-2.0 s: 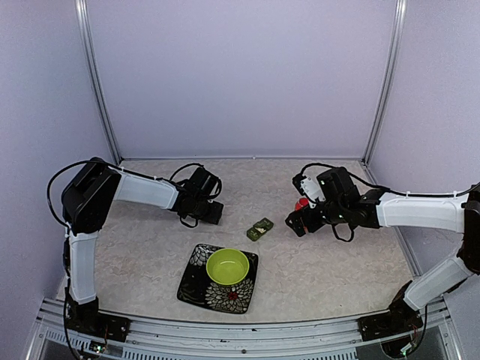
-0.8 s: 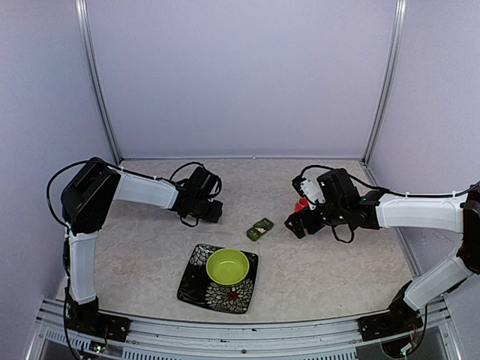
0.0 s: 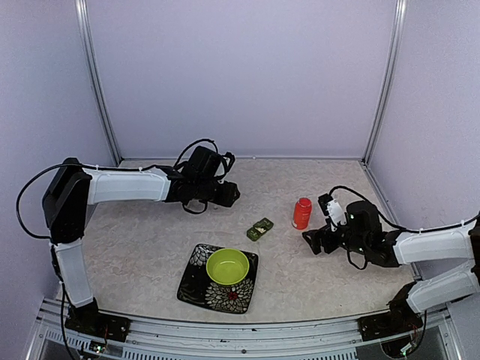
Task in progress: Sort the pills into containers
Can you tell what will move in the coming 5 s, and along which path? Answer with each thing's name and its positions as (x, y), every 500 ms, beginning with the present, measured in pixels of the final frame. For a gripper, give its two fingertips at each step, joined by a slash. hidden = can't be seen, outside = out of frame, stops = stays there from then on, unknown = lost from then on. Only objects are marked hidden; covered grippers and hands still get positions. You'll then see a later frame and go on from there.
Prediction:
red pill bottle: (301, 214) (301, 214) (296, 218) (290, 229) (285, 243) stops
red bottle cap: hidden (247, 193) (247, 189) (243, 185) (230, 182) (210, 182) (197, 186) (184, 190) stops
robot's left gripper: (226, 191)/(239, 195) (240, 188)/(253, 192) (235, 184)/(249, 188) (239, 185)/(252, 189) (226, 182)/(239, 185) (197, 180)/(210, 181) (174, 187)/(187, 186) (172, 192)/(185, 191) (173, 192)/(185, 191) (175, 193)/(187, 192) (176, 195)/(188, 194)
robot's right gripper: (303, 234)/(326, 221) (291, 224)/(312, 213) (291, 218)/(302, 211) (281, 235)/(291, 225) (278, 254)/(294, 238) (256, 188)/(277, 170) (216, 197)/(231, 185) (216, 212)/(227, 203) (212, 209)/(220, 203) (213, 208)/(217, 204) (212, 207)/(213, 206)

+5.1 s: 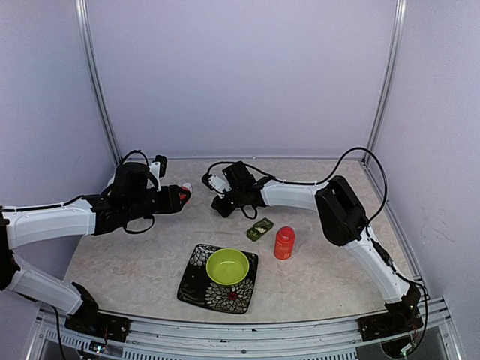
red bottle cap: (184, 193) (186, 195) (219, 197) (252, 200) (263, 202) hidden hidden hidden hidden hidden (285, 228)
robot's left gripper: (176, 195)/(188, 194) (177, 195)/(190, 194) (212, 200)/(224, 202) (250, 199)/(263, 202) (261, 203)/(273, 207) (280, 212)/(292, 218) (286, 222)/(298, 231) (282, 223)/(295, 233) (284, 223)/(296, 234) (282, 226)/(294, 237) (275, 226)/(293, 241)
robot's right gripper: (213, 207)/(213, 206) (218, 198)/(219, 197) (260, 204)/(260, 203) (280, 217)/(281, 217) (286, 228)/(287, 227) (295, 219)/(312, 210) (320, 216)/(339, 210) (320, 219)/(339, 214) stops

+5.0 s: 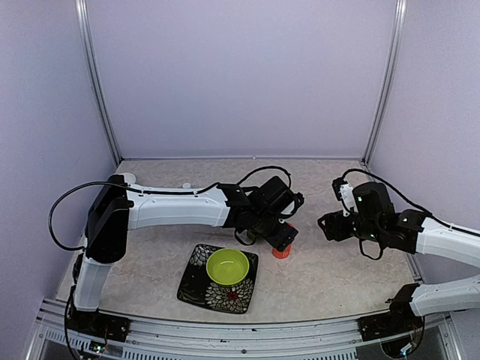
red pill bottle: (283, 242) (284, 237) (285, 232) (287, 227) (290, 223) (292, 220) (293, 219) (297, 209) (297, 203) (295, 207) (293, 209)
red bottle cap: (285, 228) (286, 223) (287, 218) (287, 212) (288, 204) (289, 202) (290, 201) (291, 193) (288, 188) (284, 191) (283, 194)
robot's left gripper: (275, 226)/(293, 241) (275, 231)/(291, 245) (276, 233)/(288, 243) (282, 216)/(294, 227) (286, 208)/(297, 220) (289, 214)/(299, 227) (288, 213)/(299, 227) (273, 199)/(295, 218) (273, 165)/(297, 173) (274, 186)/(295, 194) (278, 192)/(296, 198)
robot's right gripper: (320, 221)/(338, 215) (318, 221)/(338, 215) (314, 223)/(337, 215) (305, 236)/(325, 220) (300, 244)/(312, 220) (288, 240)/(293, 217) (286, 236)/(288, 221) (291, 225)/(295, 210) (290, 218)/(298, 204) (288, 222)/(297, 207) (288, 223)/(297, 208)

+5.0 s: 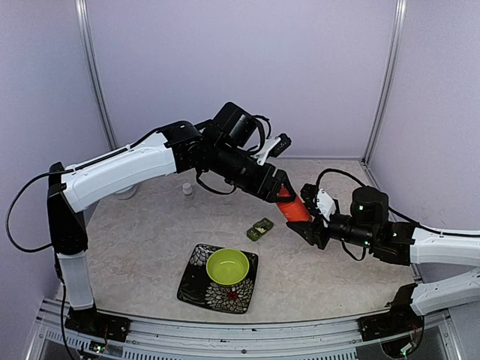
red pill bottle: (293, 209) (291, 211) (285, 222) (283, 235) (283, 225) (281, 208) (278, 203) (276, 206) (270, 211) (273, 206) (276, 204)
red bottle cap: (283, 193) (281, 197) (275, 205) (272, 216) (273, 205) (274, 187) (271, 183) (270, 186) (265, 191) (267, 185) (268, 184)
robot's left gripper: (278, 192)/(296, 198) (279, 195)/(292, 201) (276, 200)/(284, 211) (276, 218)/(276, 236) (266, 209)/(267, 240) (260, 179)/(275, 193) (263, 177)/(282, 184) (266, 178)/(286, 187) (268, 181)/(289, 190) (269, 179)/(289, 188) (260, 174)/(279, 182)
robot's right gripper: (288, 223)/(297, 208) (287, 227)/(295, 213) (281, 236)/(287, 223) (282, 259)/(281, 245) (281, 246)/(281, 231) (275, 221)/(281, 208) (272, 217)/(279, 205) (270, 218)/(277, 206) (264, 225)/(271, 213) (262, 226)/(268, 213) (269, 216)/(277, 204)

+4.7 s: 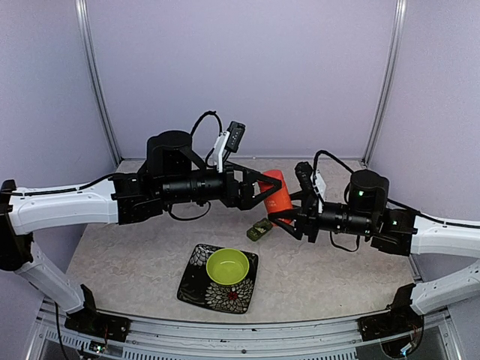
red pill bottle: (277, 200) (275, 206) (277, 203) (273, 208) (269, 213) (270, 208) (275, 200) (270, 207) (264, 213) (266, 212) (274, 204)
red bottle cap: (271, 179) (266, 187) (270, 182) (266, 187) (263, 193) (264, 187) (268, 179) (263, 187) (258, 193) (259, 193) (265, 184)
robot's left gripper: (262, 176)/(282, 184) (261, 175)/(280, 183) (257, 173)/(278, 178) (263, 181)/(283, 188) (264, 183)/(285, 190) (267, 182)/(288, 190) (264, 181)/(283, 189) (263, 182)/(283, 189) (263, 186)/(284, 193) (262, 183)/(282, 190) (260, 181)/(279, 187)
robot's right gripper: (269, 216)/(277, 203) (268, 221)/(276, 208) (270, 218)/(278, 205) (268, 219)/(276, 207) (261, 225)/(268, 212) (257, 228)/(263, 215) (267, 214)/(275, 201) (265, 217)/(273, 204) (253, 229)/(259, 215) (259, 223)/(266, 210) (267, 218)/(275, 205)

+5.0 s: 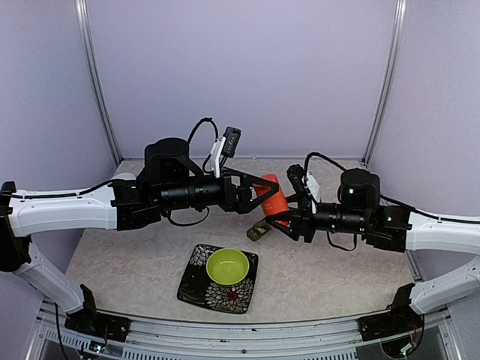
red pill bottle: (275, 204) (268, 209) (265, 212) (267, 212) (269, 211) (271, 211) (270, 211) (270, 211) (270, 213) (272, 217) (257, 207)
red bottle cap: (265, 184) (260, 189) (259, 192) (259, 192) (260, 192) (261, 192) (261, 193) (260, 193) (260, 195) (261, 198) (246, 188)
robot's left gripper: (260, 181)/(279, 187) (257, 184)/(277, 189) (256, 185)/(277, 191) (258, 188)/(277, 194) (257, 191)/(270, 192) (256, 197)/(271, 198) (257, 194)/(270, 195) (259, 193)/(270, 194) (262, 192)/(271, 195) (265, 197)/(270, 203) (250, 185)/(258, 190)
robot's right gripper: (267, 217)/(275, 205) (260, 223)/(267, 210) (255, 225)/(262, 213) (261, 226)/(268, 212) (264, 224)/(272, 210) (265, 224)/(273, 211) (264, 225)/(272, 212) (264, 226)/(272, 212) (265, 227)/(272, 213) (267, 234)/(271, 220) (266, 238)/(276, 212)

